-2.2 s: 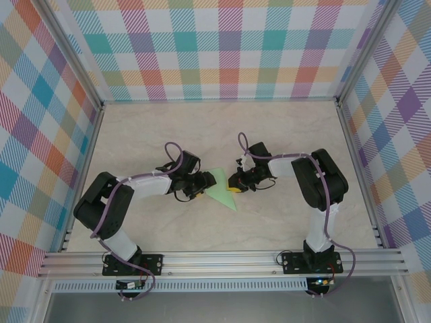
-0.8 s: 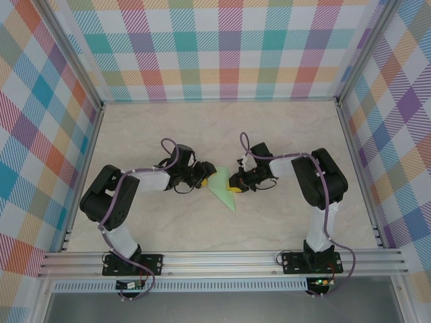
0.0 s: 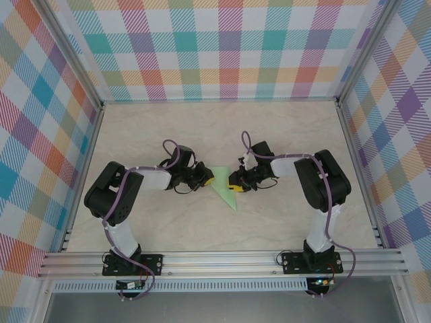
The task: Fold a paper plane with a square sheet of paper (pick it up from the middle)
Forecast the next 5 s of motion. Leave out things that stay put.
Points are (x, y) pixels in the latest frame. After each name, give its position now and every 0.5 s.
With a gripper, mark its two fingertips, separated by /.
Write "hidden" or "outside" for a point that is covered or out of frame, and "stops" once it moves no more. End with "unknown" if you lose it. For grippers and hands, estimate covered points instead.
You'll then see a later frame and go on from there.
robot's left gripper: (213, 178)/(214, 177) (212, 175)/(212, 175) (212, 175)/(212, 175) (211, 176)/(212, 175) (212, 175)/(212, 175) (211, 176)/(212, 175) (201, 177)/(210, 169) (200, 180)/(210, 172) (205, 178)/(207, 176) stops
robot's right gripper: (227, 185)/(230, 187) (224, 187)/(232, 186) (221, 197)/(229, 193) (218, 199)/(227, 193) (222, 197)/(228, 194) (225, 196)/(226, 195) (222, 196)/(224, 195) (218, 197)/(220, 196) (218, 199)/(221, 197) (221, 202)/(225, 200) (221, 204)/(223, 202)

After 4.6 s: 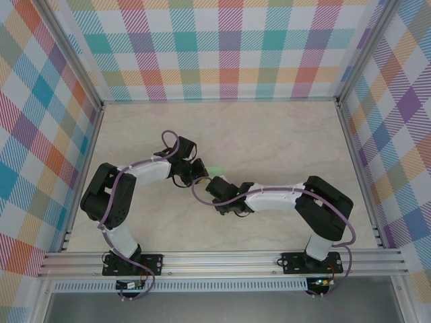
robot's left gripper: (206, 177)/(206, 177) (206, 178)/(206, 178) (206, 178)/(206, 178) (206, 178)/(206, 178) (206, 178)/(206, 178) (199, 179)/(206, 173) (194, 179)/(203, 172) (198, 183)/(208, 174) (202, 181)/(211, 174) stops

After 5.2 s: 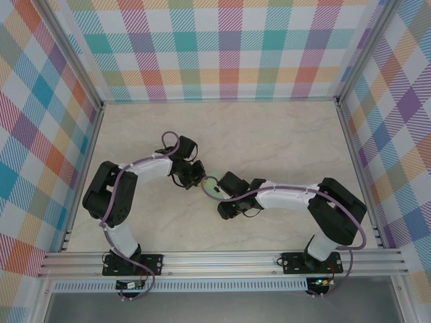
robot's left gripper: (205, 181)/(205, 181) (205, 181)/(205, 181) (205, 181)/(205, 181) (204, 182)/(204, 182) (205, 182)/(205, 182) (205, 182)/(205, 182) (205, 182)/(205, 182) (203, 182)/(205, 181) (189, 176)/(200, 168) (187, 182)/(197, 175) (187, 184)/(196, 178)
robot's right gripper: (222, 212)/(228, 209) (225, 211)/(229, 209) (226, 211)/(228, 210) (225, 212)/(227, 211) (219, 208)/(227, 203) (211, 205)/(220, 198) (215, 203)/(221, 199) (218, 201)/(218, 200) stops

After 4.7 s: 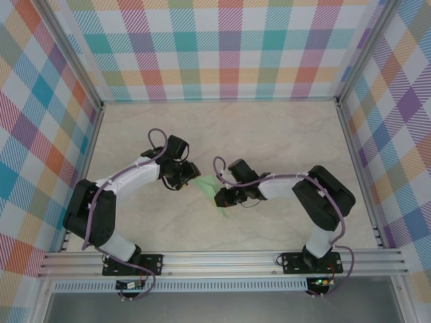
robot's left gripper: (187, 183)/(196, 176) (187, 187)/(196, 181) (190, 187)/(198, 181) (196, 186)/(203, 181) (209, 183)/(216, 180) (213, 183)/(219, 179) (211, 185)/(217, 181) stops

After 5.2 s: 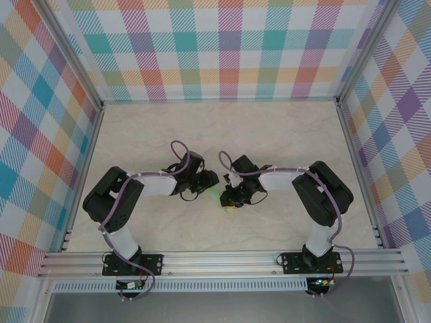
robot's left gripper: (211, 185)/(217, 182) (211, 185)/(217, 182) (211, 185)/(217, 182) (211, 185)/(217, 182) (211, 185)/(217, 182) (210, 185)/(217, 182) (210, 186)/(217, 182) (210, 186)/(217, 182) (210, 186)/(217, 182) (211, 185)/(218, 182) (210, 174)/(219, 170)
robot's right gripper: (221, 207)/(223, 207) (222, 208)/(224, 208) (223, 209)/(226, 209) (225, 209)/(227, 210) (226, 210)/(227, 210) (226, 211)/(229, 211) (228, 211)/(228, 211) (223, 201)/(224, 202) (215, 199)/(215, 199) (218, 201)/(219, 201) (218, 202)/(218, 202)

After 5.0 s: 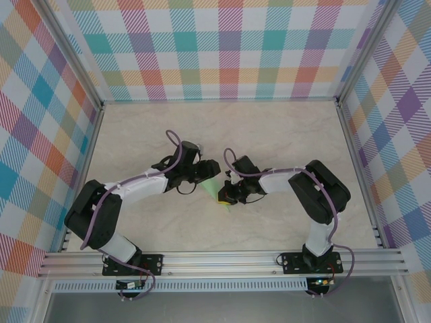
robot's left gripper: (210, 174)/(219, 170) (211, 182)/(219, 178) (211, 185)/(219, 181) (209, 182)/(216, 178) (200, 174)/(207, 170) (190, 166)/(197, 161) (202, 164)/(209, 160) (212, 184)/(219, 180) stops
robot's right gripper: (218, 202)/(218, 202) (218, 202)/(218, 202) (219, 202)/(219, 202) (219, 201)/(219, 201) (219, 201)/(219, 201) (219, 201)/(219, 201) (219, 201)/(219, 201) (219, 201)/(219, 201) (218, 200)/(218, 200) (215, 199)/(215, 199) (223, 209)/(224, 210)

